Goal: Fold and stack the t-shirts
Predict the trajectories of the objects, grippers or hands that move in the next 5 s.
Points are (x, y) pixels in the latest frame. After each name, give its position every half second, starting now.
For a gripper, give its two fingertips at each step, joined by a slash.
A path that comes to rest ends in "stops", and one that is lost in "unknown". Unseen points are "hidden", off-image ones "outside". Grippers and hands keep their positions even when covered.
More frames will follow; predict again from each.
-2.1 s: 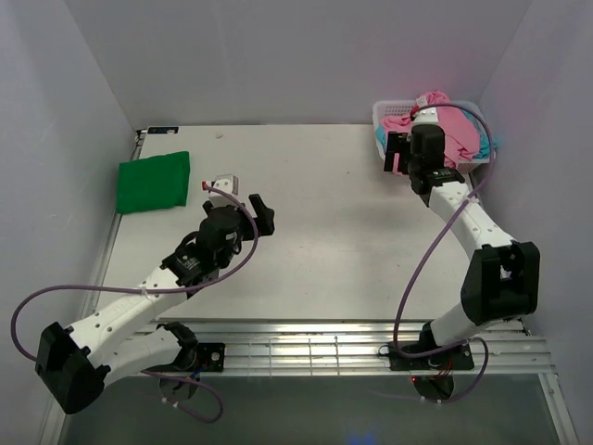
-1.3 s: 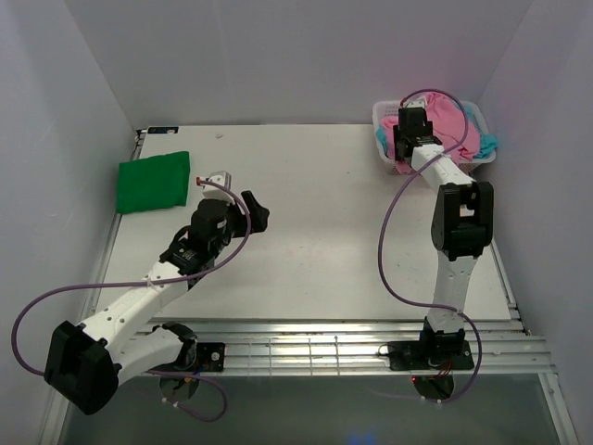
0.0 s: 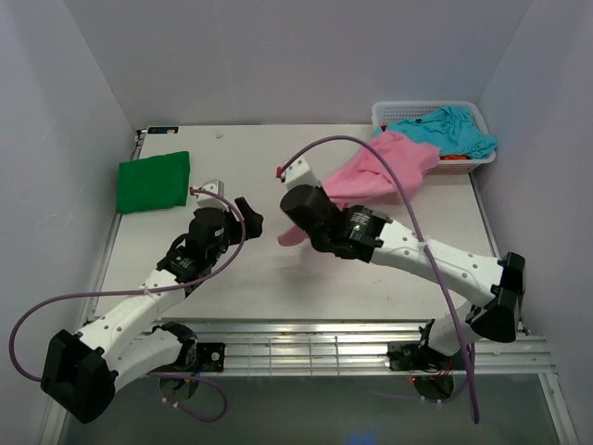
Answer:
pink t-shirt: (369, 180) (305, 250) (301, 252) (302, 252) (304, 244) (310, 225) (316, 206) (327, 210) (339, 221) stops
robot's left gripper: (234, 222)/(261, 217) (228, 227)/(255, 220) (234, 251)/(258, 241) (230, 250)/(253, 239) (228, 250)/(252, 239) (226, 251)/(250, 240) (225, 248)/(249, 237) (224, 248)/(248, 237) (229, 243)/(254, 234) (218, 231)/(242, 219) (213, 234)/(236, 220)
robot's right gripper: (314, 201)/(314, 201) (278, 247)/(307, 228) (319, 189)/(349, 179) (306, 186)/(329, 174) (312, 201)/(323, 194) (315, 176)/(315, 176) (364, 165)/(364, 165) (369, 242)/(396, 236) (325, 223)/(345, 216) (285, 196)/(299, 188) (259, 215)/(269, 207)

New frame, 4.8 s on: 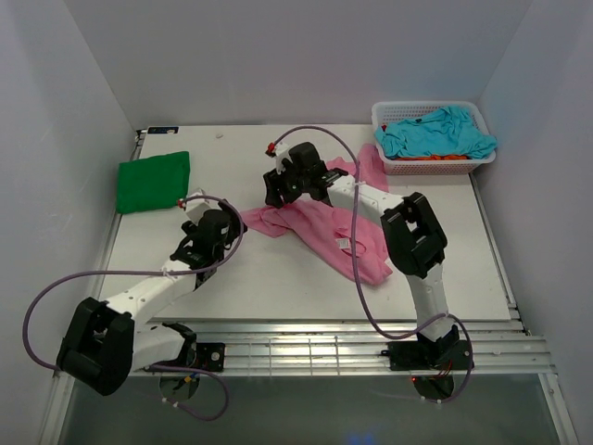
pink t-shirt: (338, 221) (338, 219) (338, 218) (338, 218) (338, 218) (327, 209) (295, 164) (302, 226) (311, 235) (319, 238) (320, 238)
robot's left gripper: (214, 231)/(238, 218) (212, 239)/(235, 225) (207, 238)/(231, 223) (203, 238)/(227, 223) (199, 238)/(223, 222) (193, 241)/(216, 224) (195, 243)/(217, 225) (194, 244)/(215, 225) (196, 244)/(217, 226) (183, 239)/(204, 217) (168, 254)/(184, 227)
robot's right gripper: (266, 202)/(277, 193) (253, 222)/(258, 217) (258, 225)/(261, 221) (249, 231)/(257, 219) (259, 228)/(259, 228) (257, 201)/(257, 201) (372, 74)/(372, 74) (391, 170)/(392, 170) (416, 175)/(427, 176) (326, 202)/(346, 194) (246, 247)/(257, 234)

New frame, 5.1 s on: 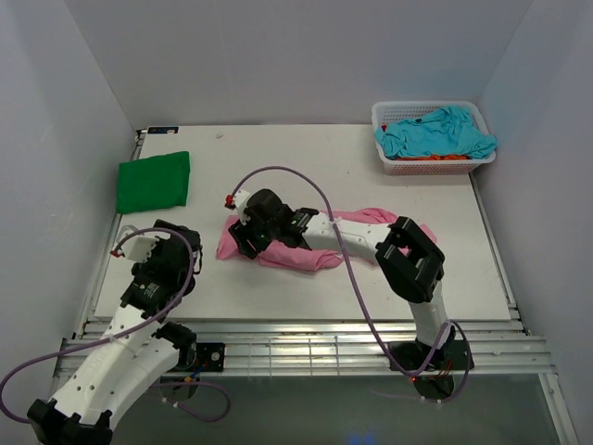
pink t-shirt: (320, 238) (320, 238) (320, 238) (321, 238) (324, 238) (327, 237) (338, 238) (355, 239) (367, 240) (374, 240) (374, 240)
robot's left gripper: (167, 255)/(183, 228) (166, 257)/(180, 229) (165, 257)/(179, 229) (166, 259)/(180, 231) (165, 260)/(178, 232) (174, 254)/(191, 229) (230, 242)/(253, 231) (250, 236)/(273, 231) (279, 238)/(297, 233) (282, 239)/(295, 236) (281, 243)/(294, 241)
robot's right gripper: (240, 250)/(250, 237) (215, 260)/(225, 246) (214, 265)/(224, 252) (210, 262)/(219, 251) (218, 253)/(218, 253) (287, 199)/(287, 199) (404, 209)/(404, 209) (475, 191)/(475, 191) (474, 199)/(474, 199) stops

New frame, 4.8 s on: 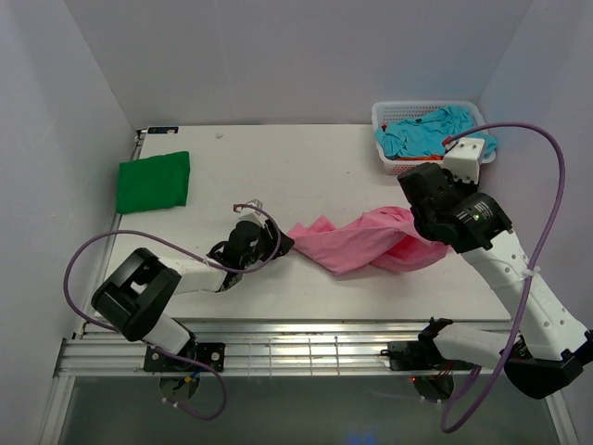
pink t-shirt: (374, 240) (374, 240) (364, 222) (341, 214) (325, 201) (317, 173) (309, 146) (327, 168) (354, 207) (381, 242) (361, 238)
robot's left gripper: (281, 244)/(294, 241) (288, 241)/(291, 240) (273, 204)/(273, 204) (235, 166)/(235, 166) (246, 197)/(246, 197) (249, 134)/(249, 134) (218, 112)/(218, 112) (208, 177)/(208, 177) (177, 145)/(177, 145) (215, 176)/(215, 176) (236, 179)/(236, 179)
robot's right gripper: (473, 198)/(473, 198) (471, 200)/(471, 200) (466, 197)/(466, 197) (462, 176)/(462, 176) (406, 169)/(406, 169) (370, 107)/(370, 107) (403, 75)/(403, 75) (416, 139)/(416, 139) (517, 123)/(517, 123) (548, 119)/(548, 119) (446, 95)/(446, 95)

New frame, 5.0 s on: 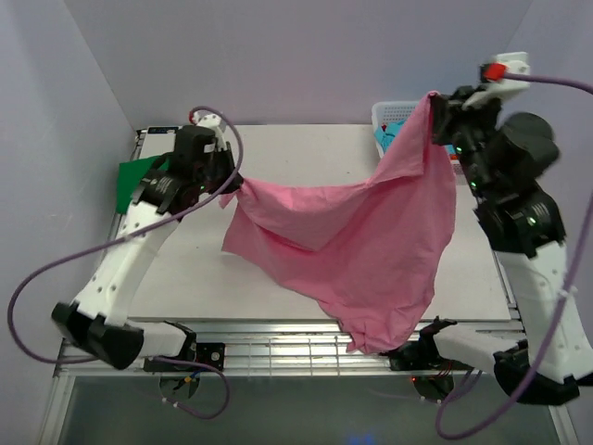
pink t-shirt: (359, 237) (327, 138) (324, 144) (321, 180) (323, 205) (324, 217) (323, 217) (321, 217) (312, 215) (304, 213) (294, 210)
robot's left gripper: (241, 179)/(241, 179) (247, 79)/(247, 79) (209, 132)/(209, 132) (230, 237)/(230, 237) (233, 269)/(252, 265) (236, 221)/(236, 221) (236, 209)/(236, 209) (230, 199)/(230, 199) (215, 185)/(215, 185) (204, 173)/(204, 173) (184, 168)/(184, 168)
robot's right gripper: (435, 94)/(435, 94) (401, 29)/(401, 29) (438, 46)/(438, 46) (390, 205)/(390, 205) (394, 242)/(411, 239) (385, 239)/(408, 233) (387, 237)/(396, 235) (387, 239)/(395, 237) (381, 240)/(389, 238) (365, 232)/(377, 229) (359, 207)/(372, 204)

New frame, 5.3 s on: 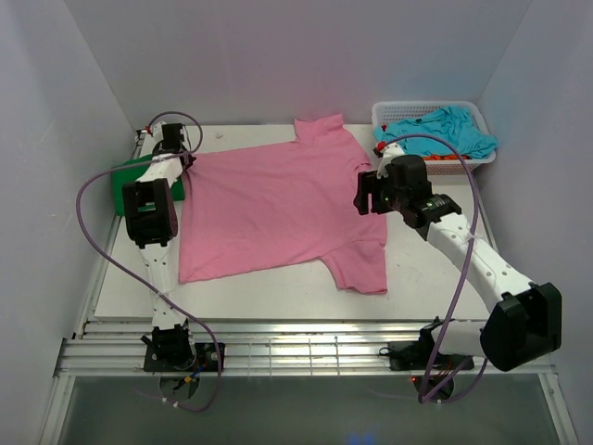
pink t-shirt: (287, 208) (287, 208) (287, 208) (287, 209) (290, 218) (295, 222) stops
robot's left gripper: (186, 166)/(186, 166) (230, 160)/(231, 160) (242, 172)/(242, 172) (233, 176)/(233, 176) (231, 181)/(231, 181) (233, 188)/(234, 188) (233, 172)/(237, 171) (230, 168)/(237, 167) (227, 167)/(236, 165) (223, 166)/(223, 166) (216, 159)/(216, 159)
robot's right gripper: (355, 201)/(376, 197) (353, 199)/(354, 199) (353, 245)/(353, 245) (348, 255)/(348, 255) (359, 273)/(359, 273) (357, 270)/(376, 267) (345, 233)/(371, 228) (347, 234)/(373, 228) (350, 243)/(375, 237) (350, 243)/(375, 237) (360, 185)/(385, 184)

